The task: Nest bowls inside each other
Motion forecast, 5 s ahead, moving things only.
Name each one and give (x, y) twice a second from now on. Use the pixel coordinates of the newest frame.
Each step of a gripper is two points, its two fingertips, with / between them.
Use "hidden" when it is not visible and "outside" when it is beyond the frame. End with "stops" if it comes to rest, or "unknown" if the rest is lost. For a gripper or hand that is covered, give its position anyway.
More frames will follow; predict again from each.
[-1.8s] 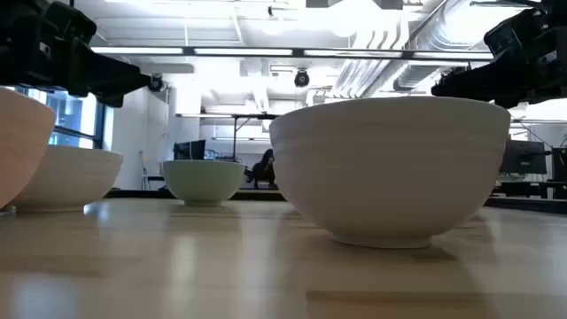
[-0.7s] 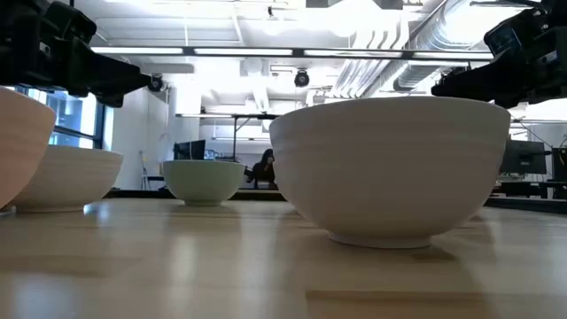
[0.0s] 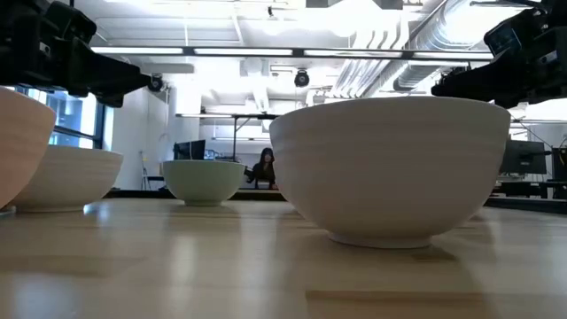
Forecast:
robot's left gripper: (150, 79)/(140, 72) (150, 79)/(140, 72) (150, 78)/(140, 71) (150, 80)/(141, 67) (152, 77)/(143, 66) (153, 79)/(145, 68) (153, 79)/(145, 68) (149, 62)/(137, 48) (153, 55)/(145, 40) (154, 64)/(146, 48) (155, 70)/(147, 52)
robot's right gripper: (441, 86)/(430, 92) (441, 86)/(430, 92) (441, 86)/(430, 92) (439, 90)/(429, 90) (438, 80)/(429, 87) (438, 76)/(429, 88) (438, 74)/(429, 87) (437, 58)/(428, 73) (427, 68)/(425, 79) (434, 56)/(438, 67) (450, 94)/(463, 100)

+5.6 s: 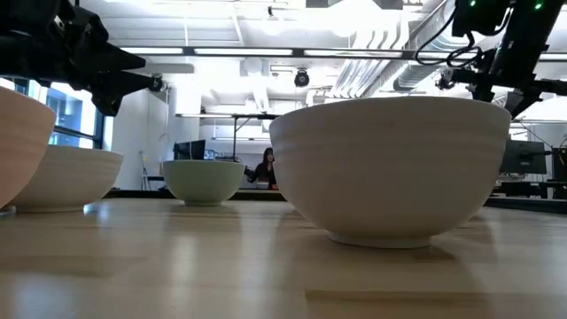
robot's right gripper: (475, 129)/(491, 132) (460, 152)/(476, 153) (466, 175)/(482, 173) (464, 177)/(475, 176) (459, 187)/(460, 187) (455, 176)/(455, 176) (430, 144)/(431, 144) (400, 132)/(400, 132) (355, 137)/(355, 137) (350, 143)/(350, 143) (352, 150)/(352, 150)

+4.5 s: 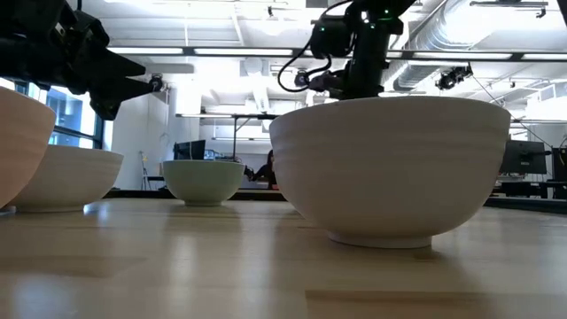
robot's right gripper: (350, 143)/(350, 143) (352, 150)/(352, 150) (346, 164)/(347, 164) (336, 160)/(352, 162) (337, 115)/(352, 118) (363, 76)/(371, 84) (365, 39)/(372, 57) (407, 106)/(414, 118) (406, 129)/(415, 138) (398, 146)/(407, 153) (398, 171)/(406, 175)

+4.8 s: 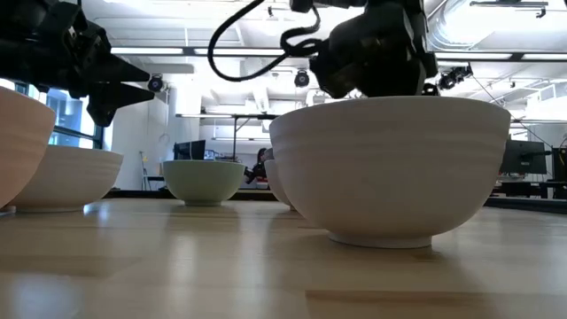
white bowl: (389, 168) (390, 168) (351, 117) (309, 61) (298, 51) (286, 40) (289, 59) (301, 95) (307, 133) (307, 156) (305, 157)
robot's right gripper: (396, 159)/(405, 165) (402, 174)/(403, 174) (392, 155)/(392, 155) (342, 92)/(342, 92) (321, 61)/(321, 61) (321, 67)/(321, 67) (322, 77)/(322, 77) (336, 98)/(336, 98) (342, 136)/(342, 136) (338, 153)/(338, 153) (334, 150)/(343, 153)

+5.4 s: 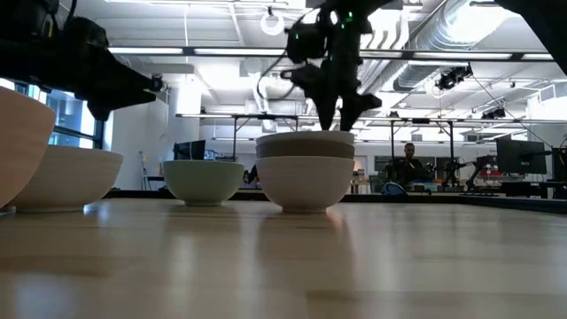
robot's left gripper: (156, 98)/(155, 87) (154, 121)/(162, 109) (172, 123)/(182, 115) (174, 142)/(185, 138) (176, 155)/(186, 153) (177, 168)/(186, 167) (189, 152)/(198, 151) (181, 152)/(188, 152) (180, 171)/(186, 171) (185, 175)/(185, 175) (189, 169)/(189, 169)
robot's right gripper: (327, 135)/(342, 140) (301, 45)/(313, 55) outside/(330, 9) outside outside outside outside outside outside outside outside

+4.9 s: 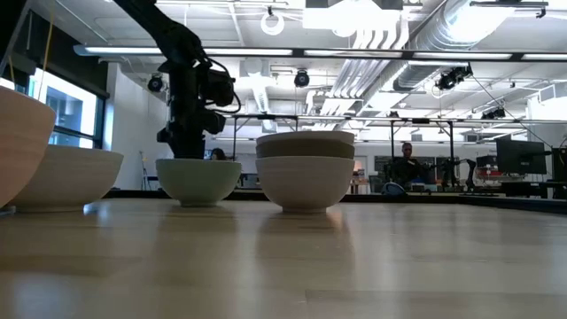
green bowl: (198, 181) (220, 152) (231, 101) (261, 80) (300, 82) (309, 105) (312, 113) (312, 134) (312, 146) stops
robot's left gripper: (187, 171)/(187, 171) (209, 147)/(209, 147) (221, 108)/(221, 108) (247, 96)/(247, 96) (284, 96)/(284, 96) (291, 112)/(291, 112) (293, 117)/(293, 117) (293, 142)/(293, 142) (294, 136)/(299, 132) (274, 112)/(280, 104) (236, 63)/(237, 53)

